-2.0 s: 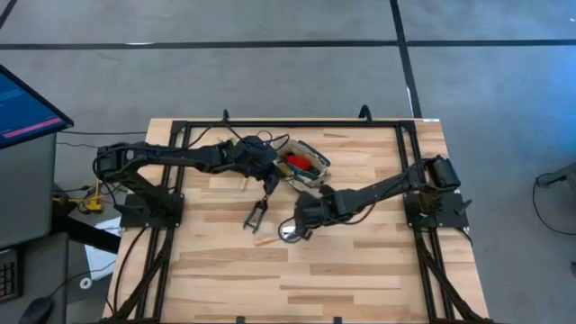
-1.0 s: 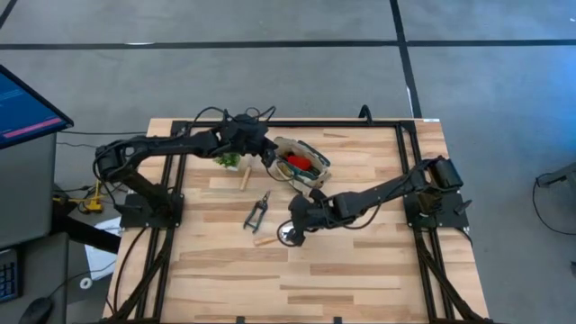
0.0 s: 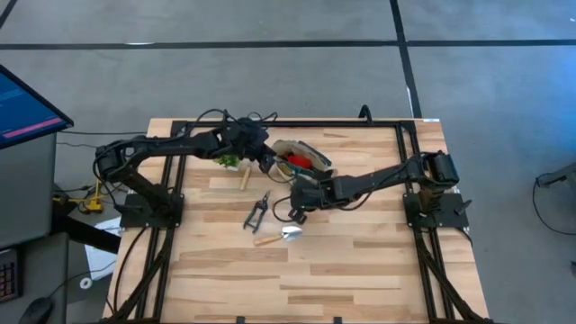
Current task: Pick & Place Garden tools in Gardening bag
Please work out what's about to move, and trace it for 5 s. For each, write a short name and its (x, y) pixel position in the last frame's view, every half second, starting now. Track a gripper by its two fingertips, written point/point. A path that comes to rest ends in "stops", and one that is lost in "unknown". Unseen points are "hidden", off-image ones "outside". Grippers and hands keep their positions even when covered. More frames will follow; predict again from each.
beige and green gardening bag: (301, 165) (300, 165) (296, 164) (295, 163) (294, 163) (292, 162) stops
robot's left gripper: (276, 155)/(276, 155) (280, 168)/(280, 168) (282, 182)/(282, 182) (281, 173)/(281, 173) (279, 167)/(279, 167) (271, 166)/(271, 166) (277, 177)/(277, 177) (282, 168)/(282, 168) (269, 145)/(269, 145) (275, 126)/(275, 126) (278, 135)/(278, 135)
robot's right gripper: (298, 195)/(298, 195) (309, 192)/(309, 192) (311, 180)/(311, 180) (312, 185)/(312, 185) (299, 193)/(299, 193) (294, 191)/(294, 191) (301, 176)/(301, 176) (311, 172)/(311, 172) (318, 173)/(318, 173) (323, 191)/(323, 191) (325, 195)/(325, 195)

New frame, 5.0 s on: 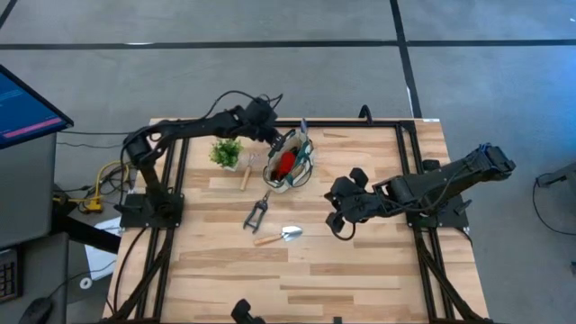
beige and green gardening bag: (288, 161) (291, 163) (297, 167) (304, 173) (310, 179) (312, 181) (312, 182) (311, 181) (311, 181) (323, 193) (329, 196)
robot's left gripper: (278, 135)/(278, 135) (280, 147)/(280, 147) (291, 154)/(291, 154) (298, 158)/(298, 158) (305, 165)/(305, 165) (309, 170)/(309, 170) (309, 168)/(309, 168) (297, 152)/(297, 152) (297, 167)/(297, 167) (315, 187)/(315, 187) (322, 187)/(322, 187)

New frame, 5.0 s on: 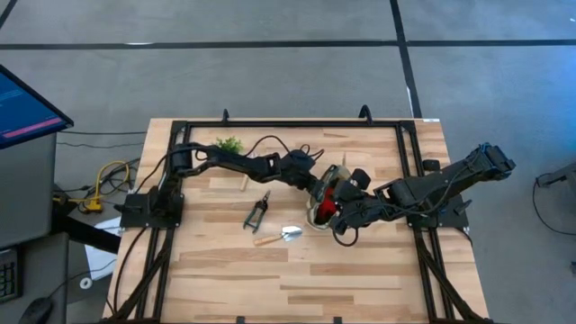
robot's left gripper: (322, 187)/(322, 187) (316, 168)/(316, 168) (292, 156)/(292, 156) (258, 165)/(258, 165) (244, 174)/(244, 174) (248, 176)/(248, 176) (250, 175)/(250, 175) (251, 180)/(251, 180) stops
robot's right gripper: (328, 197)/(328, 197) (328, 197)/(328, 197) (327, 196)/(327, 196) (336, 197)/(336, 197) (340, 195)/(340, 195) (335, 191)/(335, 191) (313, 206)/(313, 206) (285, 210)/(285, 210) (299, 220)/(299, 220) (318, 231)/(318, 231) (330, 236)/(330, 236)

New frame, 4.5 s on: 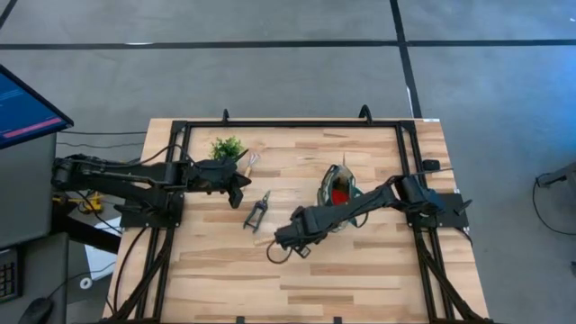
beige and green gardening bag: (338, 197) (340, 197) (341, 198) (343, 198) (347, 195) (352, 192) (350, 182) (344, 172) stops
robot's left gripper: (251, 181)/(251, 181) (251, 181)/(251, 181) (251, 181)/(251, 181) (252, 184)/(252, 184) (252, 183)/(252, 183) (252, 181)/(252, 181) (251, 176)/(251, 176) (251, 174)/(251, 174) (251, 176)/(251, 176) (252, 180)/(252, 180) (269, 180)/(269, 180)
robot's right gripper: (318, 231)/(318, 231) (330, 236)/(330, 236) (327, 240)/(327, 240) (327, 246)/(327, 246) (341, 236)/(341, 236) (360, 223)/(360, 223) (368, 206)/(368, 206) (353, 194)/(353, 194) (354, 216)/(354, 216) (343, 203)/(343, 203) (337, 200)/(337, 200)

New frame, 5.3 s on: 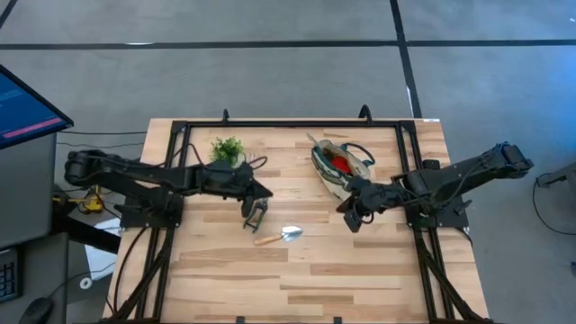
trowel with wooden handle: (280, 236) (280, 236) (280, 236) (280, 236) (280, 236) (280, 236) (280, 235) (280, 235) (281, 226) (283, 211) (285, 196)
robot's left gripper: (273, 195)/(273, 195) (271, 217)/(271, 217) (267, 226)/(267, 226) (265, 229)/(265, 229) (266, 234)/(266, 241) (265, 232)/(267, 240) (264, 233)/(265, 242) (262, 237)/(264, 244) (263, 239)/(263, 242) (265, 239)/(265, 242) (268, 199)/(270, 202)
robot's right gripper: (337, 209)/(337, 209) (328, 212)/(328, 212) (323, 212)/(323, 212) (322, 210)/(322, 210) (322, 208)/(322, 208) (323, 209)/(323, 209) (324, 209)/(324, 209) (325, 208)/(325, 208) stops

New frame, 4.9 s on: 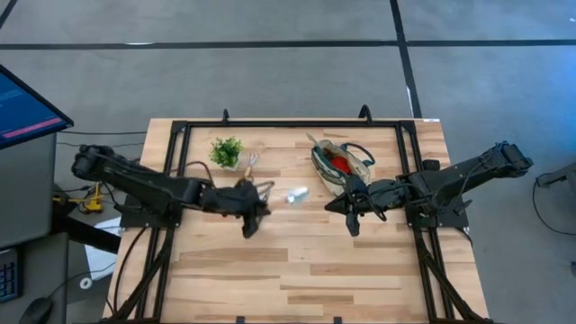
trowel with wooden handle: (284, 199) (285, 186) (286, 173) (286, 170) (286, 170) (287, 170) (287, 171) (287, 172) (310, 170) (339, 165) (342, 168)
robot's left gripper: (269, 208)/(270, 211) (272, 181)/(274, 184) (275, 183)/(277, 185) (275, 183)/(277, 185) (276, 183)/(278, 186) (275, 183)/(277, 185) (276, 184)/(279, 188) (275, 180)/(282, 191) (269, 174)/(275, 184) (270, 176)/(273, 181) (270, 173)/(272, 176)
robot's right gripper: (325, 207)/(325, 207) (322, 192)/(322, 192) (312, 172)/(314, 171) (294, 167)/(298, 163) (289, 158)/(291, 156) (290, 157)/(290, 157) (290, 159)/(290, 159) (289, 160)/(289, 160) (310, 157)/(310, 157) (343, 151)/(343, 151) (337, 161)/(337, 161)

